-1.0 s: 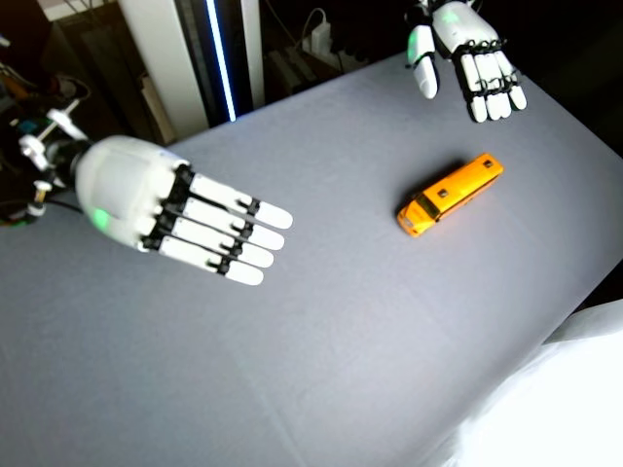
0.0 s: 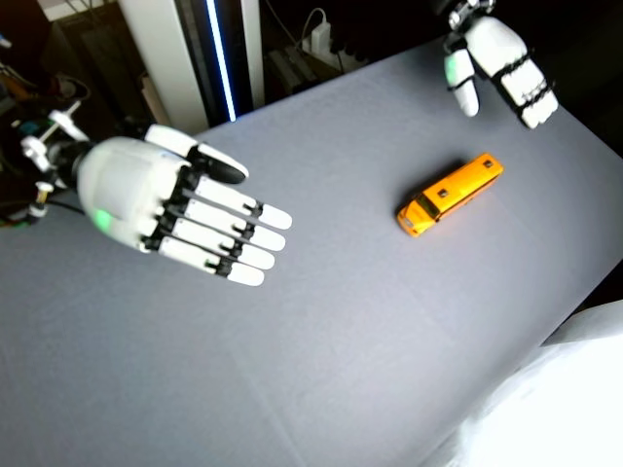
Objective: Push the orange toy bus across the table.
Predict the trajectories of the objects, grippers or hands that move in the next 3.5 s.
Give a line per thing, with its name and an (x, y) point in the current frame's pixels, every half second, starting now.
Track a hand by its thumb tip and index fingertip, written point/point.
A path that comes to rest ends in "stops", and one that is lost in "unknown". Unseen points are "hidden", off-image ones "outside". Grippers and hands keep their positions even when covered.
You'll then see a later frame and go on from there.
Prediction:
orange toy bus: (450, 195) (434, 205) (418, 216) (384, 237) (349, 260) (327, 276) (306, 290) (286, 304)
left robot hand: (244, 176)/(288, 221) (244, 176)/(288, 222) (244, 176)/(287, 223) (244, 173)/(287, 220) (239, 165)/(286, 208) (238, 165)/(285, 203) (238, 166)/(285, 200) (238, 167)/(285, 197)
right robot hand: (471, 114)/(531, 126) (447, 128)/(501, 148) (422, 142)/(472, 169) (428, 120)/(493, 141) (421, 91)/(496, 110) (421, 83)/(499, 100) (424, 80)/(501, 95) (426, 77)/(504, 91)

